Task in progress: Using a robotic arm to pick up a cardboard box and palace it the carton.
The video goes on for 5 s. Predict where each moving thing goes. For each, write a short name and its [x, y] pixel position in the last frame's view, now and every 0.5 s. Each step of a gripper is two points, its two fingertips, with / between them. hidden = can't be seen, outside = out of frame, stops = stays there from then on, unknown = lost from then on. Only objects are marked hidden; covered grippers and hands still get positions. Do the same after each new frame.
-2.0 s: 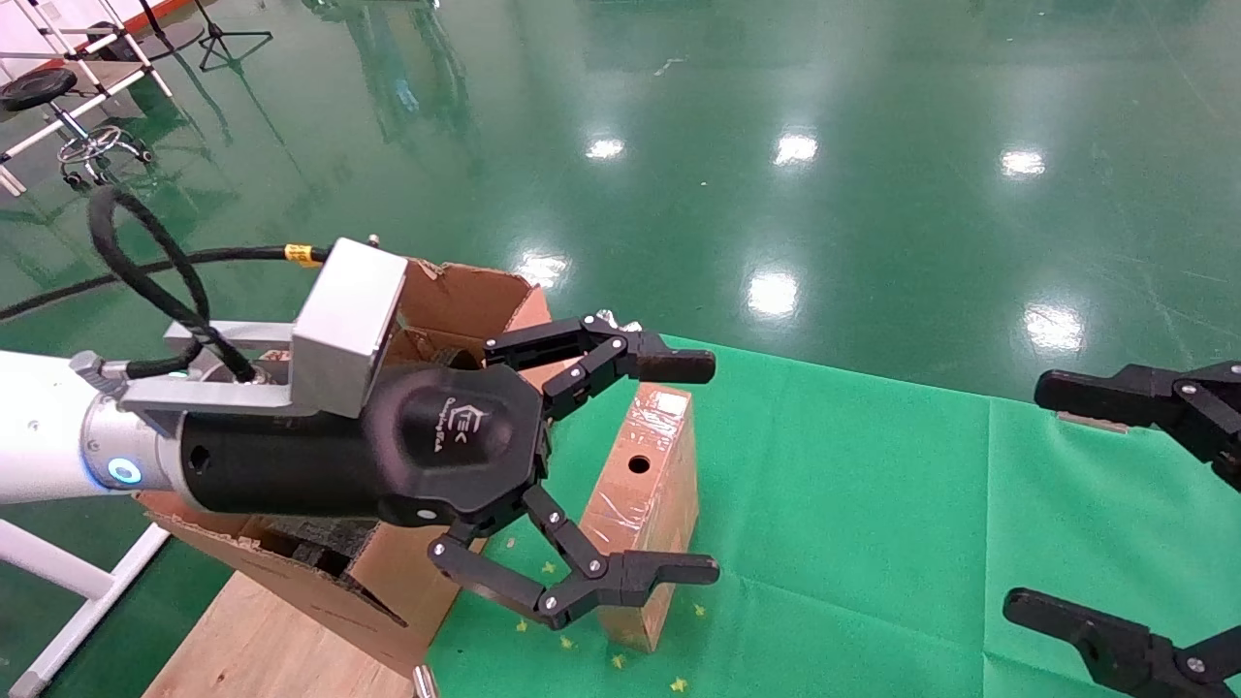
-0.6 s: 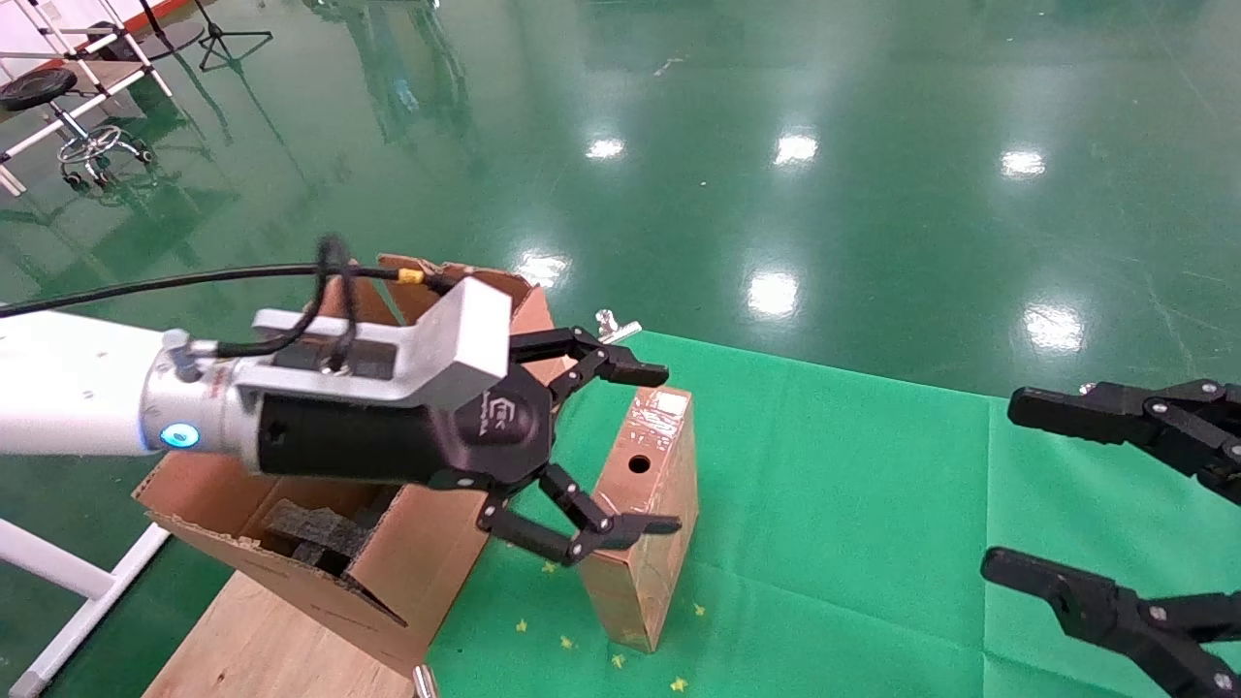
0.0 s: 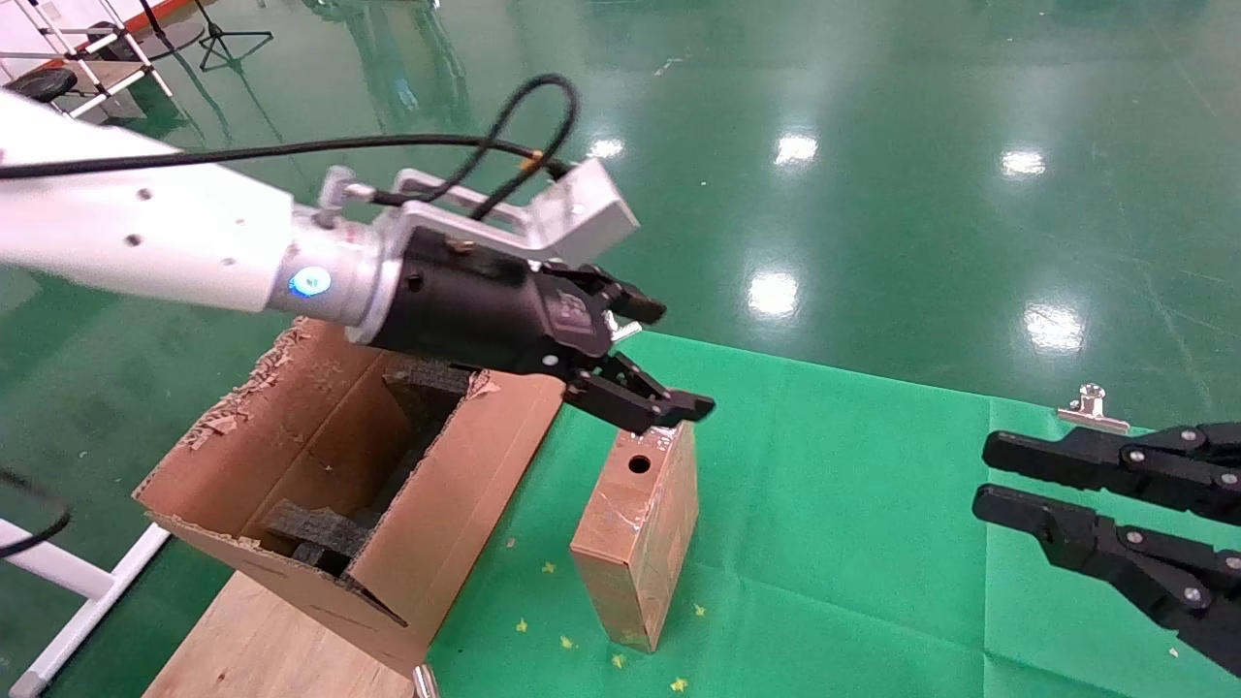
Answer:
small taped cardboard box: [638, 514] [638, 514] [638, 514] [638, 514] [638, 514] [642, 518] [555, 317] [443, 294] [314, 390] [312, 415] [320, 440]
robot's left gripper: [705, 418]/[673, 335] [697, 433]/[645, 370] [703, 487]/[644, 429] [697, 504]/[640, 444] [697, 501]/[644, 446] [689, 482]/[653, 444] [588, 292]/[573, 276] [355, 218]/[342, 208] [307, 326]/[294, 318] [300, 361]/[288, 353] [305, 397]/[292, 389]
robot's right gripper: [1195, 598]/[1204, 527] [1193, 568]/[1195, 551] [1193, 565]/[1194, 554] [1193, 565]/[1195, 553] [1194, 584]/[1200, 536] [1211, 643]/[1226, 498] outside outside stops

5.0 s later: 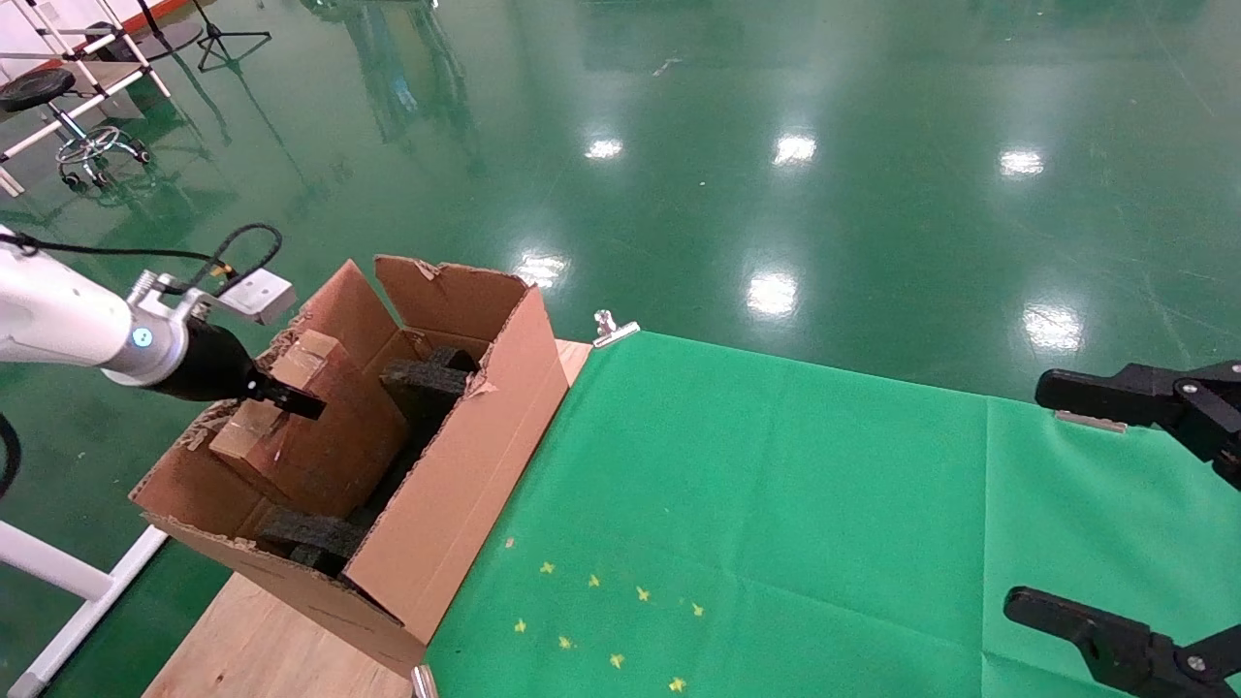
small taped cardboard box: [320, 440] [343, 460] [366, 480] [384, 496] [384, 496] [384, 496] [384, 496] [384, 496] [384, 496] hidden hidden
robot's left gripper: [305, 397]/[292, 389] [311, 419]/[299, 411] [312, 423]/[292, 409] [341, 370]/[304, 343] [359, 293]/[311, 253] [421, 303]/[378, 262] [539, 324]/[504, 276] [628, 358]/[600, 291] [685, 441]/[670, 327] [692, 582]/[698, 393] [692, 571]/[697, 388]

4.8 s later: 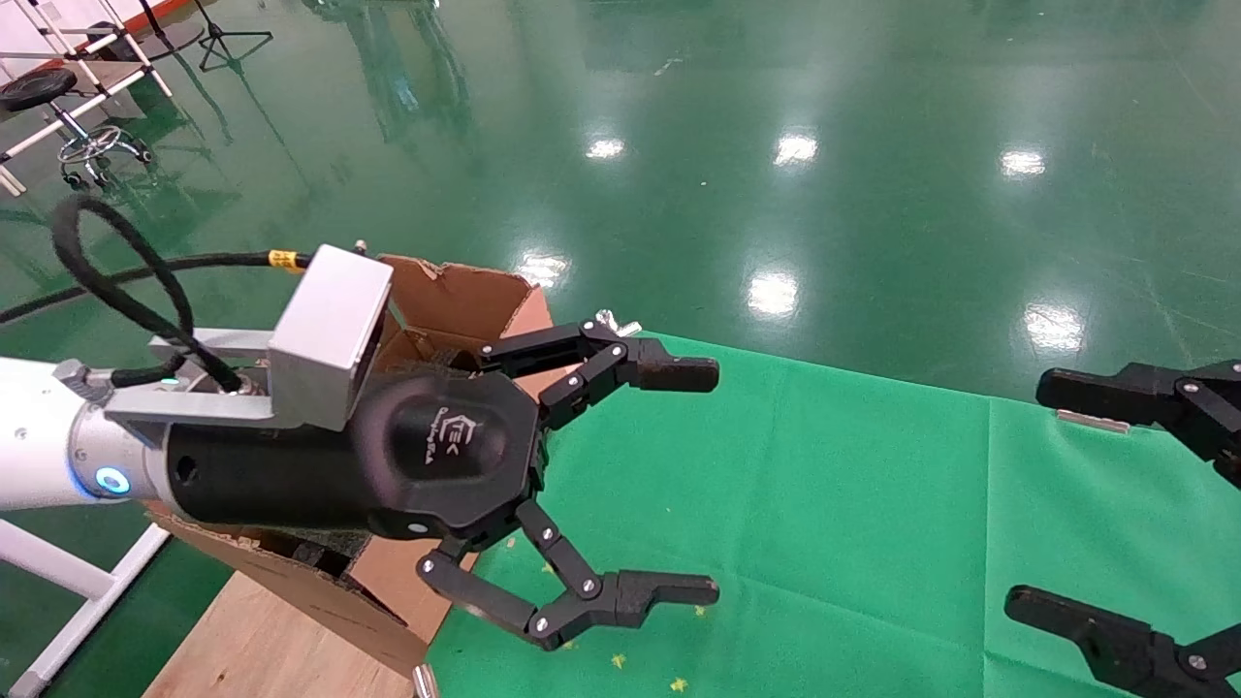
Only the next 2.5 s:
robot's left gripper: [691, 581]/[697, 393] [693, 563]/[696, 384] stops

